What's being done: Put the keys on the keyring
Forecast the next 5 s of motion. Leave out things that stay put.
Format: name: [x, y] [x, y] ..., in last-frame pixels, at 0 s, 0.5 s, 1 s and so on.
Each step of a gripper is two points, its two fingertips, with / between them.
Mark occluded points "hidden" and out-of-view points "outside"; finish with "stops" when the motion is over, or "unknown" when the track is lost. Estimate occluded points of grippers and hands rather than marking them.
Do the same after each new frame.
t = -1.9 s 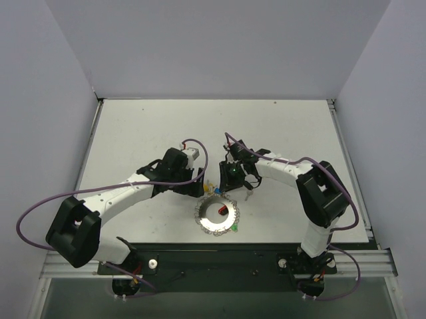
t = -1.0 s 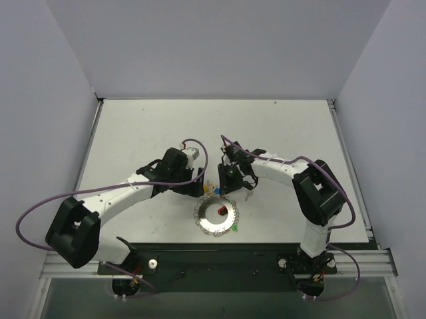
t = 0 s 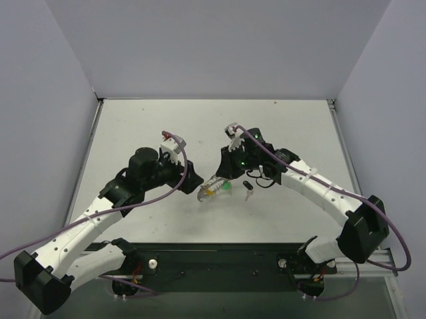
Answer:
metal ring disc with keyrings and tagged keys: [214, 187] [218, 208] [221, 205] [216, 199] [216, 197] [217, 196] [218, 196] [223, 191] [215, 197] [206, 204] [216, 218]
robot's left gripper: [186, 169]/[203, 179] [200, 174]/[208, 186] [209, 180]/[211, 190] [206, 173]/[210, 186] [205, 179]/[210, 187] [209, 186]/[213, 192] [212, 187]/[215, 191] [218, 184]/[219, 186] [215, 183]/[215, 183] [210, 186]/[210, 186] [215, 194]/[215, 194]
robot's right gripper: [217, 174]/[217, 174] [214, 184]/[214, 184] [214, 186]/[214, 186] [215, 186]/[215, 186] [217, 180]/[217, 180] [217, 178]/[217, 178] [218, 178]/[218, 178] [217, 177]/[217, 177] [217, 177]/[219, 173] [219, 188]/[223, 173] [215, 195]/[215, 189]

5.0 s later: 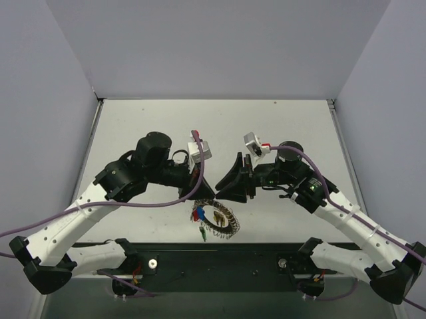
metal ring disc with keyrings and tagged keys: [216, 218] [213, 210] [213, 204] [213, 201] [213, 197] [211, 193] [216, 200] [215, 204] [213, 201] [215, 204] [220, 200]
robot's left gripper: [215, 195]/[215, 195] [215, 185]/[215, 185] [217, 186]/[217, 186] [216, 183]/[216, 183] [215, 176]/[215, 176] [217, 178]/[217, 178] [217, 181]/[217, 181] [217, 181]/[217, 181] [213, 170]/[212, 189] [208, 166]/[209, 182] [214, 171]/[213, 182]
robot's right gripper: [215, 194]/[215, 188] [214, 199]/[213, 187] [212, 191]/[212, 188] [212, 189]/[212, 186] [215, 191]/[214, 181] [215, 190]/[215, 179] [218, 187]/[217, 179] [216, 186]/[216, 186] [215, 186]/[215, 186] [218, 186]/[218, 186] [221, 184]/[221, 184]

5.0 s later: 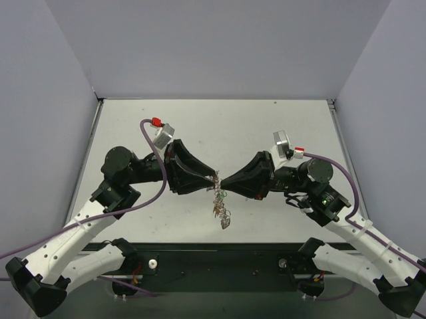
metal ring disc with keyrings and tagged keys: [220, 200] [220, 197] [216, 198] [213, 199] [211, 201] [213, 205] [214, 208] [217, 200] [219, 196] [221, 195] [224, 192]
robot's left gripper: [214, 172]/[214, 182] [217, 178]/[217, 178] [214, 169]/[214, 169] [217, 185]/[217, 185] [215, 185]/[215, 185] [217, 188]/[217, 188] [214, 176]/[217, 188] [205, 158]/[212, 181] [218, 159]/[220, 177] [224, 161]/[225, 176] [227, 161]/[227, 176]
robot's right gripper: [221, 183]/[221, 183] [220, 183]/[220, 183] [225, 188]/[226, 172] [218, 187]/[219, 176] [218, 189]/[219, 180] [216, 187]/[216, 185] [216, 186]/[216, 186] [225, 183]/[225, 183] [232, 174]/[232, 174] stops

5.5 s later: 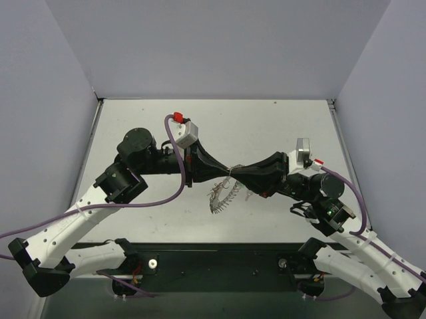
metal ring disc with keyrings and tagged keys: [227, 189] [224, 191] [220, 194] [219, 197] [221, 202] [223, 206] [219, 201] [224, 196] [233, 197] [232, 192] [230, 193]
robot's left gripper: [229, 172]/[229, 172] [227, 172]/[227, 172] [221, 176]/[221, 176] [219, 183]/[219, 183] [221, 185]/[221, 185] [221, 187]/[221, 187] [222, 184]/[222, 186] [214, 159]/[221, 184] [220, 156]/[221, 173] [233, 168]/[232, 181] [234, 174]/[234, 174]
robot's right gripper: [232, 171]/[232, 171] [230, 175]/[231, 169] [226, 179]/[227, 168] [220, 183]/[220, 182] [223, 185]/[223, 178] [222, 186]/[222, 178] [220, 183]/[220, 183] [228, 180]/[228, 180] [235, 176]/[235, 176] stops

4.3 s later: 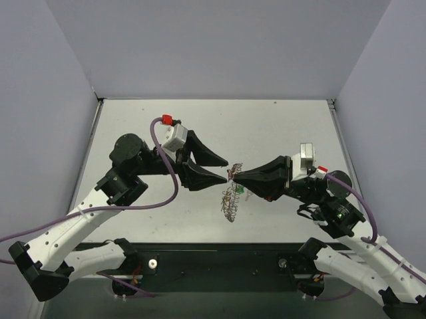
metal ring disc with keyrings and tagged keys: [232, 192] [230, 193] [228, 194] [212, 200] [208, 208] [210, 202] [216, 201] [223, 207] [226, 207] stops
robot's left gripper: [228, 163]/[227, 179] [234, 175]/[234, 175] [232, 175]/[232, 175] [210, 187]/[210, 187] [205, 198]/[205, 198] [209, 192]/[209, 192] [209, 175]/[209, 175] [221, 184]/[221, 184] [222, 188]/[222, 188] stops
robot's right gripper: [234, 175]/[234, 175] [235, 175]/[235, 175] [236, 179]/[239, 168] [241, 179]/[245, 166] [233, 178]/[239, 164] [228, 180]/[233, 167] [232, 184]/[234, 170] [230, 185]/[230, 174] [224, 182]/[224, 178] [226, 185]/[225, 182] [224, 185]/[223, 184]

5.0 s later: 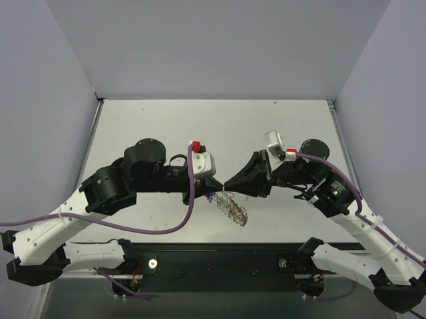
metal ring disc with keyrings and tagged keys: [228, 206] [227, 201] [228, 207] [230, 220] [230, 220] [230, 212] [233, 201] [236, 194] [233, 192] [232, 190] [236, 191]
robot's left gripper: [223, 188]/[223, 188] [212, 164]/[219, 193] [209, 160]/[216, 189] [216, 187]/[214, 210] [227, 195]/[225, 209] [229, 193]/[225, 210] [230, 176]/[231, 193] [228, 165]/[230, 176] [226, 160]/[228, 171] [229, 162]/[231, 173] [233, 169]/[233, 169]
robot's right gripper: [224, 185]/[224, 185] [223, 182]/[223, 182] [231, 186]/[231, 186] [233, 207]/[233, 207] [233, 204]/[233, 204] [233, 196]/[233, 196] [235, 175]/[235, 175] [240, 169]/[240, 169] stops

